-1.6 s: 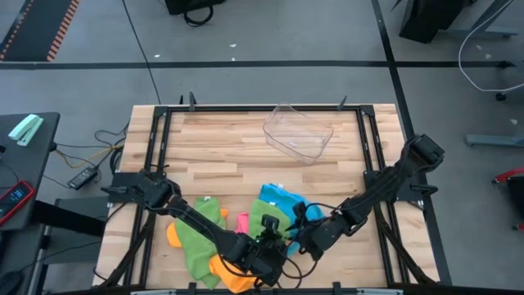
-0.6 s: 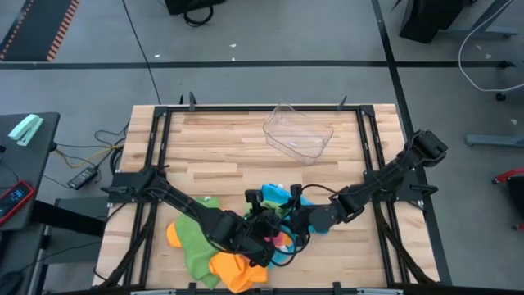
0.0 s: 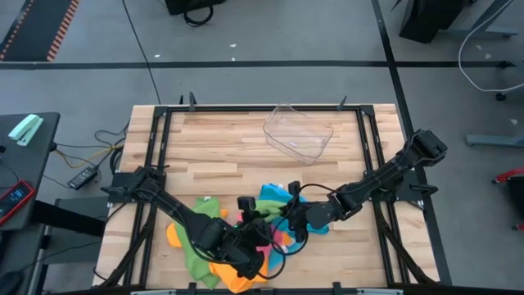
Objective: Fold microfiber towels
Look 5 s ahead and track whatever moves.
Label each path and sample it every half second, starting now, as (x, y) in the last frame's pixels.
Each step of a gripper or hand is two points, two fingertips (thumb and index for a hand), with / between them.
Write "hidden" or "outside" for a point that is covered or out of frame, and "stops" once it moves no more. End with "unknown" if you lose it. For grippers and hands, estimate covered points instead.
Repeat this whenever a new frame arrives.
small green microfiber towel: (268, 214) (267, 214) (266, 214) (265, 213) (262, 211) (258, 210) (249, 203) (254, 202) (263, 200) (271, 198) (270, 189)
robot's left gripper: (269, 213)/(271, 221) (272, 206)/(275, 223) (272, 204)/(274, 218) (273, 209)/(273, 211) (259, 198)/(259, 199) (253, 194)/(253, 195) (247, 195)/(247, 196) (248, 215)/(248, 216) (263, 195)/(263, 196) (273, 192)/(273, 193) (278, 170)/(278, 172)
robot's right gripper: (273, 211)/(273, 211) (273, 212)/(273, 211) (273, 212)/(273, 211) (273, 214)/(273, 212) (285, 207)/(284, 198) (278, 217)/(276, 209) (284, 213)/(282, 205) (290, 214)/(288, 206) (292, 221)/(290, 213) (302, 214)/(299, 205) (298, 201)/(296, 193)

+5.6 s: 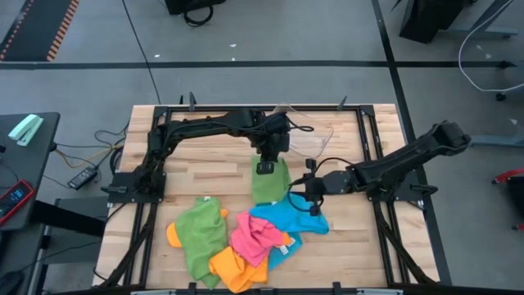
robot's left gripper: (277, 161)/(277, 162) (284, 158)/(284, 160) (284, 164)/(284, 165) (284, 171)/(284, 172) (279, 184)/(279, 185) (278, 187)/(278, 188) (281, 192)/(281, 193) (279, 196)/(280, 198) (279, 196)/(280, 199) (278, 199)/(279, 208) (273, 182)/(273, 190)

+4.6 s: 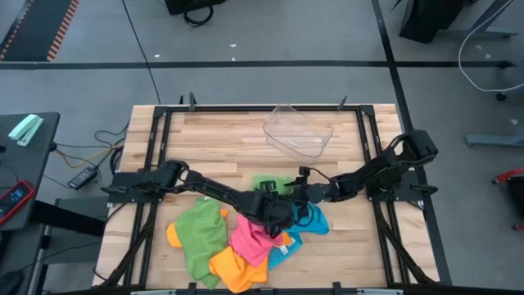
robot's left gripper: (276, 199)/(277, 209) (272, 180)/(272, 188) (257, 190)/(257, 196) (252, 193)/(252, 197) (261, 185)/(261, 189) (269, 176)/(267, 186) (264, 175)/(263, 186) (259, 181)/(259, 190) (260, 190)/(259, 196) (258, 187)/(258, 190) (257, 184)/(256, 187)

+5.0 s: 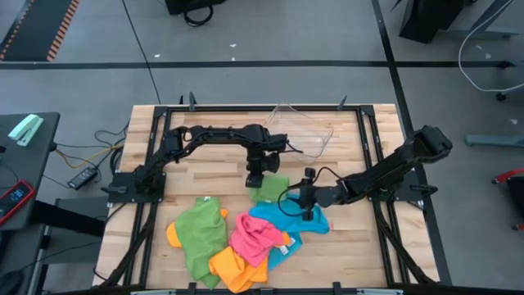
small green microfiber towel: (269, 188) (271, 188) (276, 188) (280, 188) stops
robot's left gripper: (257, 184)/(256, 187) (258, 183)/(257, 185) (264, 180)/(264, 183) (267, 179)/(267, 182) (269, 175)/(269, 178) (268, 177)/(268, 183) (264, 180)/(264, 190) (260, 184)/(260, 194) (252, 183)/(252, 194) stops
robot's right gripper: (287, 197)/(288, 187) (286, 185)/(289, 174) (283, 187)/(287, 173) (283, 190)/(287, 177) (284, 187)/(287, 178) (287, 183)/(288, 179) (288, 184)/(288, 181) (291, 189)/(291, 186) stops

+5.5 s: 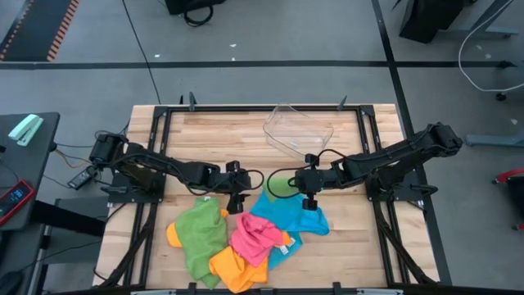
small green microfiber towel: (282, 189) (282, 189) (282, 188) (281, 184) (278, 174) (275, 163) (276, 158) (277, 159) (279, 152) (284, 140) (289, 130)
robot's left gripper: (249, 185)/(250, 195) (249, 185)/(250, 195) (249, 185)/(250, 195) (248, 185)/(249, 195) (251, 185)/(252, 195) (264, 186)/(265, 196) stops
robot's right gripper: (293, 186)/(294, 183) (293, 186)/(294, 183) (293, 186)/(294, 183) (293, 181)/(293, 178) (290, 171)/(290, 168) (290, 160)/(290, 157) (290, 157)/(290, 153) (291, 156)/(291, 153) (292, 150)/(292, 147) (296, 137)/(296, 134) (302, 123)/(301, 121)

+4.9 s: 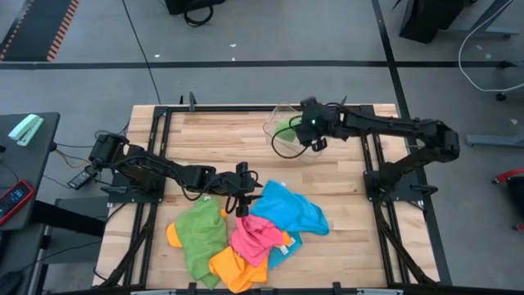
small green microfiber towel: (288, 129) (291, 130) (287, 129) (285, 130) (292, 134) (295, 137) (293, 137) (291, 152) (291, 156) (293, 143) (295, 136)
human hand: outside outside (335, 286)/(353, 278) (335, 280)/(348, 272) (354, 284)/(364, 277) (355, 281)/(366, 274) (356, 280)/(368, 273) outside outside outside outside
robot's left gripper: (263, 187)/(263, 197) (263, 184)/(263, 193) (262, 180)/(263, 190) (262, 175)/(263, 184) stops
robot's right gripper: (301, 124)/(301, 122) (299, 122)/(299, 120) (293, 122)/(292, 120) (289, 122)/(288, 120) (303, 132)/(302, 131) (300, 134)/(299, 133) (304, 128)/(303, 126) (303, 140)/(302, 138) (295, 154)/(294, 153) (299, 134)/(300, 133) (297, 131)/(297, 130)

